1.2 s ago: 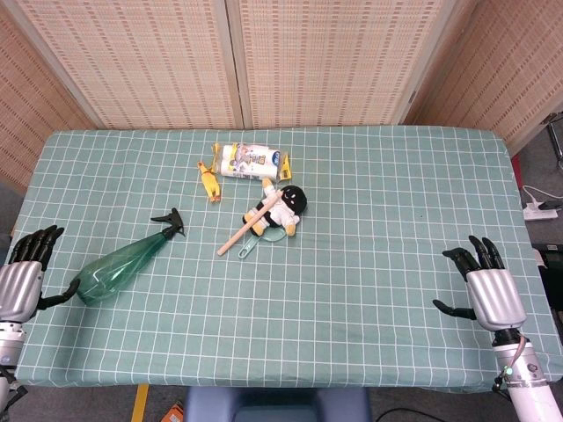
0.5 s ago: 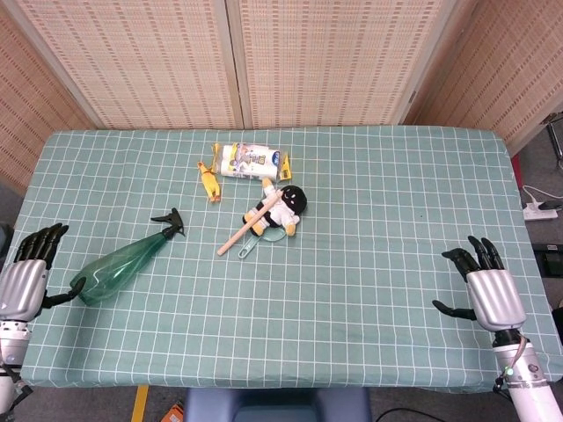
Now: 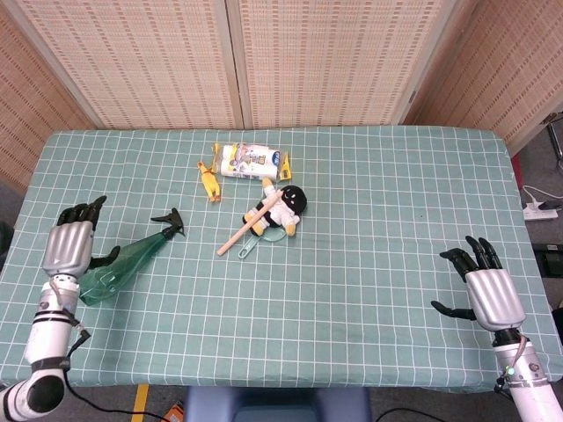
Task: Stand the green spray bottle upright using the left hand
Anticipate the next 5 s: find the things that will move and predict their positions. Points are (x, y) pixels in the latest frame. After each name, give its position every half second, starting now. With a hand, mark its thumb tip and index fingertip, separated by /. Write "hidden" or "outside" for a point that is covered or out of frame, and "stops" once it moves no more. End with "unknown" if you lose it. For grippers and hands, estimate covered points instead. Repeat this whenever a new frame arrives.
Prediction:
green spray bottle: (123, 263) (123, 263) (123, 263) (123, 263) (123, 263) (123, 263) (124, 264) (125, 263) (110, 238) (83, 204) (96, 193)
left hand: (119, 247)/(106, 196) (114, 251)/(86, 210) (150, 244)/(124, 201) (166, 245)/(145, 212) (172, 246)/(153, 213) (164, 246)/(143, 214) (161, 245)/(141, 220) (158, 243)/(139, 218) (138, 221)/(116, 196) (91, 187)/(65, 170) (91, 177)/(67, 164)

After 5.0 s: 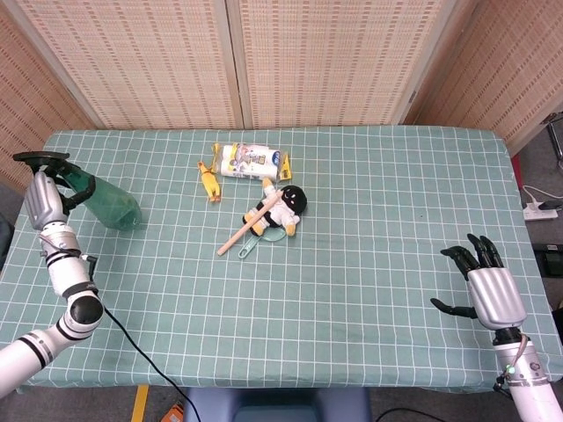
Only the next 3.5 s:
green spray bottle: (96, 193) (103, 188) (115, 195) stops
left hand: (91, 177)/(67, 164) (106, 174)/(81, 161) (120, 182)/(96, 170) (121, 183)/(95, 167) (118, 184)/(87, 152) (121, 187)/(89, 154) (124, 199)/(90, 163) (121, 207)/(89, 172)

